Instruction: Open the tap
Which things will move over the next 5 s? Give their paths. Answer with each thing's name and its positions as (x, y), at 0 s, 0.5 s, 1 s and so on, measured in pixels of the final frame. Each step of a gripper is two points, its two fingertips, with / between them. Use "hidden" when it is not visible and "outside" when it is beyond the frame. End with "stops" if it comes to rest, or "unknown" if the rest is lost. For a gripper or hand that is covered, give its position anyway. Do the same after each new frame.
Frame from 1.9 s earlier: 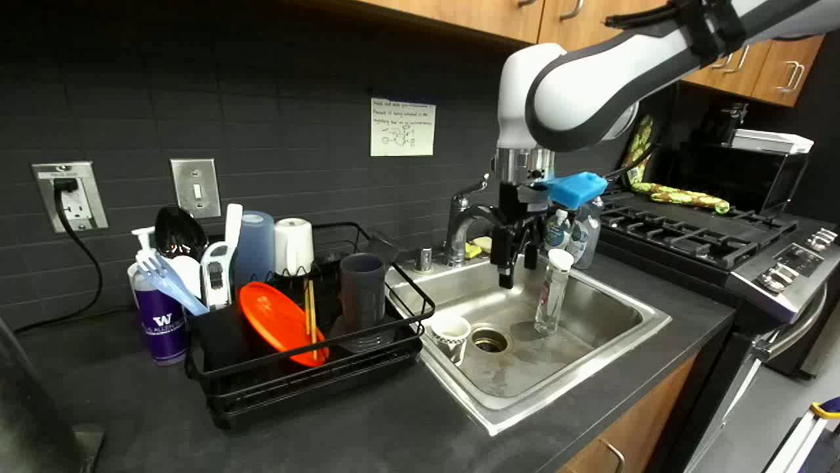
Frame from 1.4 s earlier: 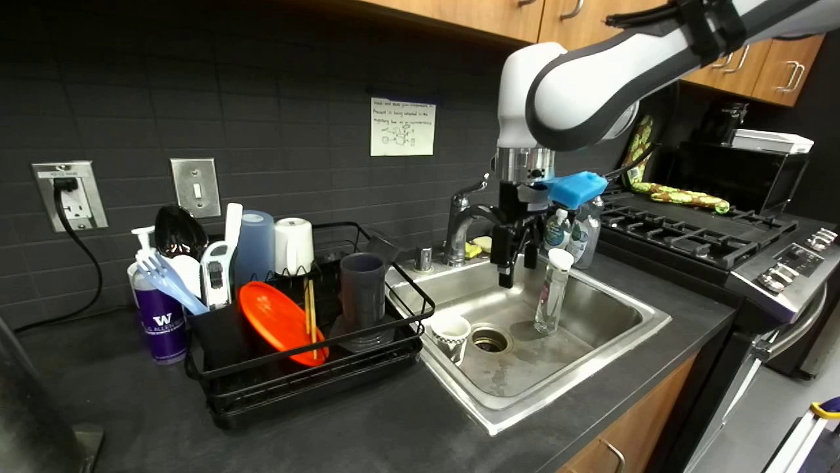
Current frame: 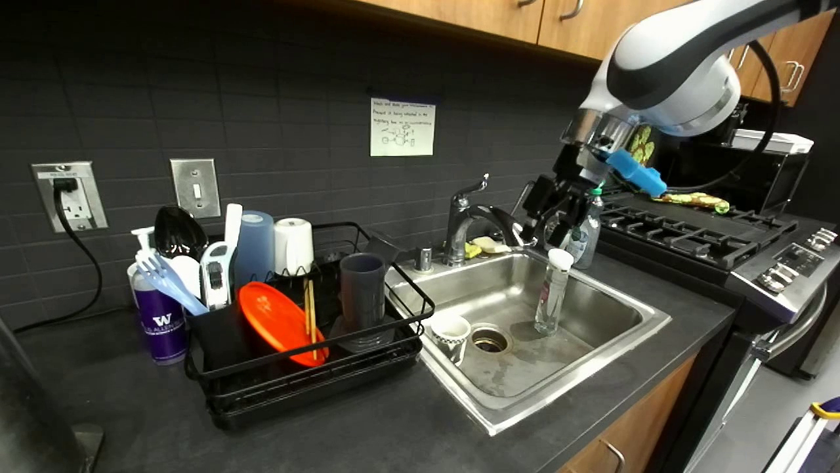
gripper: (551, 247)/(525, 242) (560, 237)/(540, 217) (552, 223)/(545, 199) (536, 214)/(534, 197) (518, 202)/(517, 198) (507, 192)/(507, 192) (499, 193)/(499, 192) (495, 192)/(495, 191) (488, 190)/(488, 190) stops

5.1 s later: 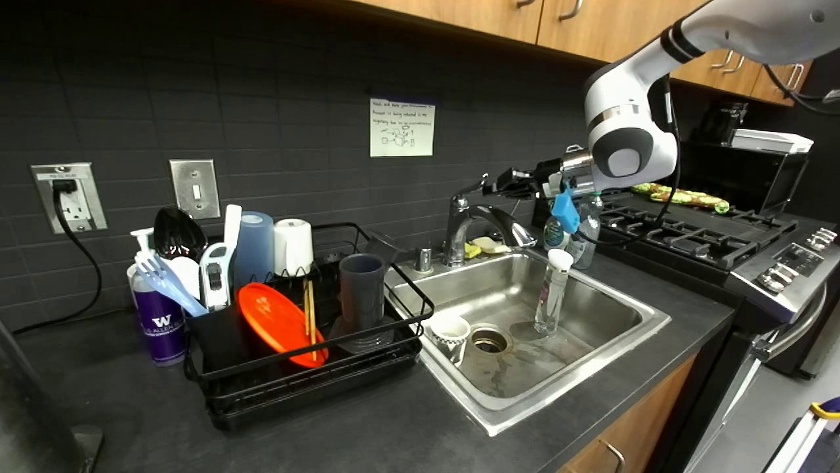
gripper: (482, 193)/(482, 192) (479, 192)/(479, 192) (480, 193)/(480, 193) (480, 192)/(480, 192) (481, 191)/(481, 191) (481, 190)/(481, 190) (481, 188)/(481, 188) (482, 178)/(482, 178) (474, 146)/(474, 146) (475, 152)/(475, 152) (490, 166)/(490, 166)

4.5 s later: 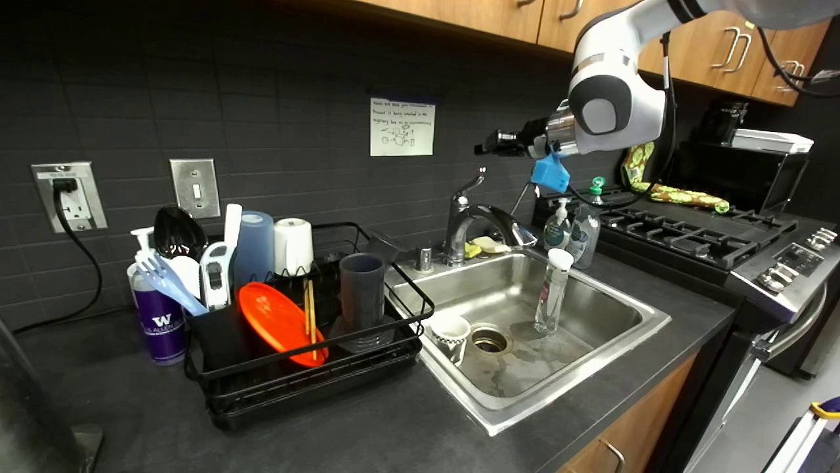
gripper: (474, 151)/(474, 151) (488, 165)/(488, 165) (501, 179)/(501, 179) (496, 181)/(496, 181) (485, 188)/(485, 188) (481, 186)/(481, 186) stops

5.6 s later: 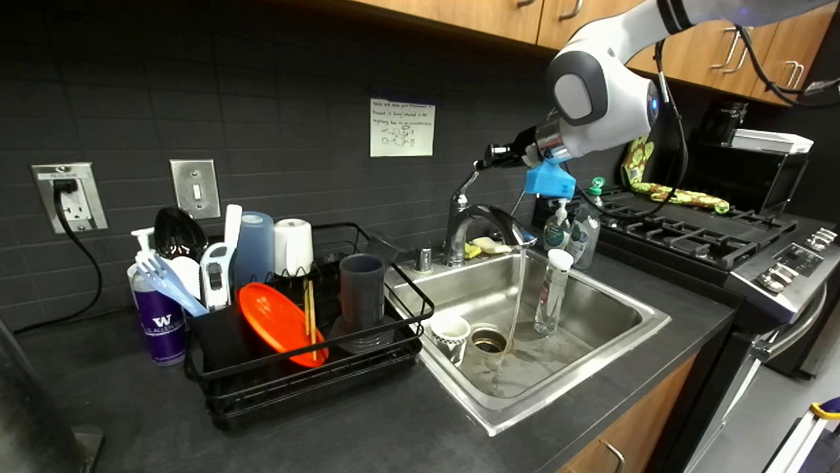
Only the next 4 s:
gripper: (478, 166)/(478, 166) (478, 166)/(478, 166) (479, 199)/(479, 199) (493, 203)/(493, 203) (525, 209)/(525, 209) (544, 245)/(544, 245) (557, 265)/(557, 265) (562, 293)/(562, 293) (563, 305)/(562, 305)

